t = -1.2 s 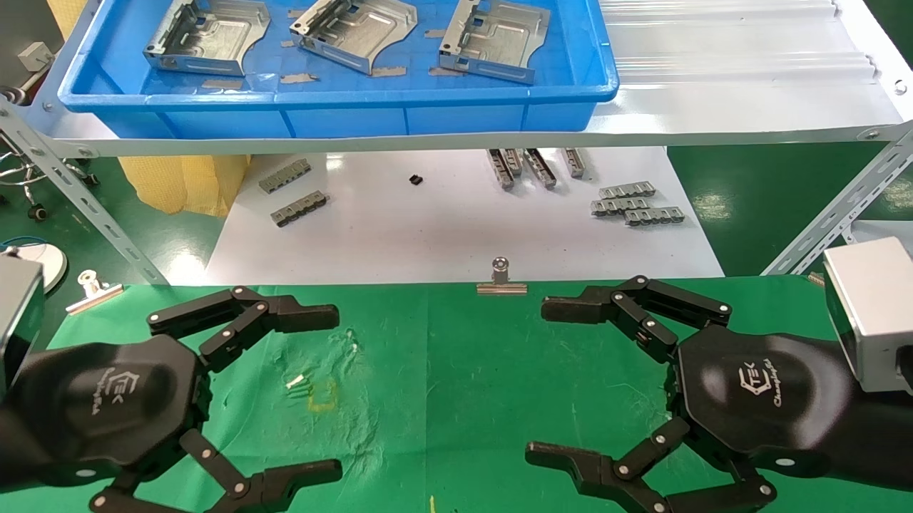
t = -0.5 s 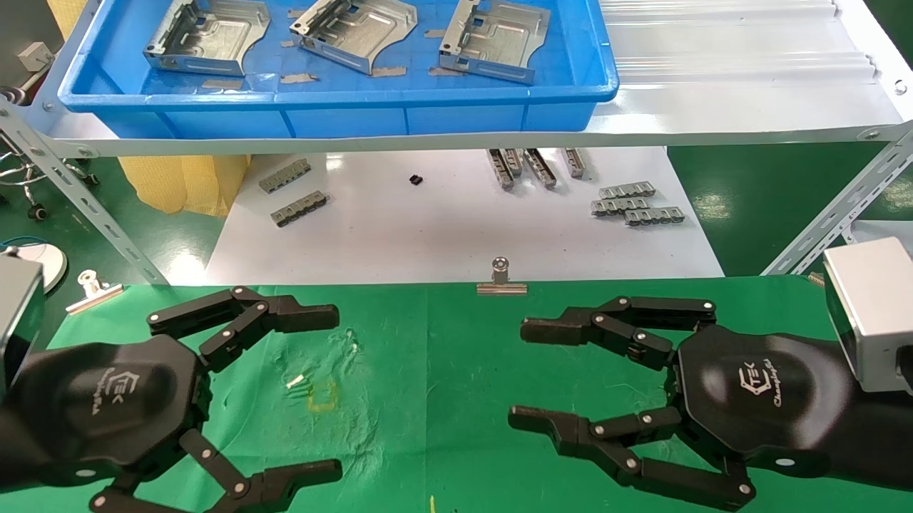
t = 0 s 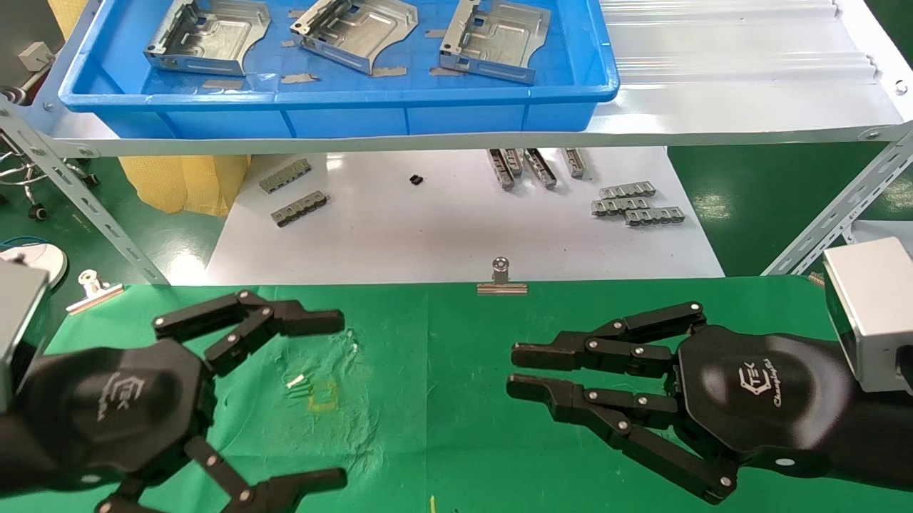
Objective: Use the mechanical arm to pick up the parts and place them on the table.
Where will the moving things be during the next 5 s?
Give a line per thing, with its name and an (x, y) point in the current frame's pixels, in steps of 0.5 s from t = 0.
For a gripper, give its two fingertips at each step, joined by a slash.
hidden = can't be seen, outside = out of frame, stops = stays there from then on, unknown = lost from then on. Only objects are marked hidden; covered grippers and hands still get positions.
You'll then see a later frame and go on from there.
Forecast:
silver stamped metal bracket: (357, 30) (357, 30) (357, 30) (357, 30) (357, 30) (358, 25) (364, 6) (357, 123) (345, 290) (318, 387) (319, 396)
robot's left gripper: (354, 415)/(346, 293) (391, 95)/(354, 26) outside (366, 22)/outside (358, 24)/(320, 3) (347, 11)/(330, 0) outside (409, 14)/(403, 3) (354, 234)/(352, 222) (326, 350)/(326, 340) (328, 355)/(329, 343)
robot's right gripper: (583, 382)/(583, 349) (581, 369)/(581, 361) (581, 368)/(581, 362) (581, 368)/(581, 362) (581, 368)/(581, 362) (581, 371)/(581, 359) (585, 391)/(585, 341) (598, 420)/(597, 321) (608, 435)/(605, 313) stops

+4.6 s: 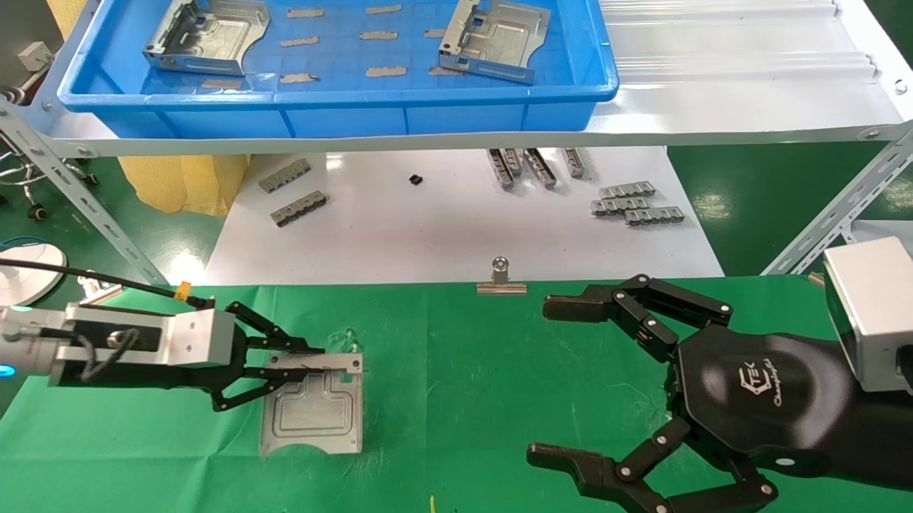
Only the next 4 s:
robot's left gripper: (325, 357)/(326, 347) (331, 351)/(332, 337) (347, 329)/(341, 293) (348, 337)/(337, 277) (350, 341)/(335, 269) (348, 357)/(334, 274) (345, 405)/(336, 301) (343, 480)/(342, 345) (343, 477)/(341, 343)

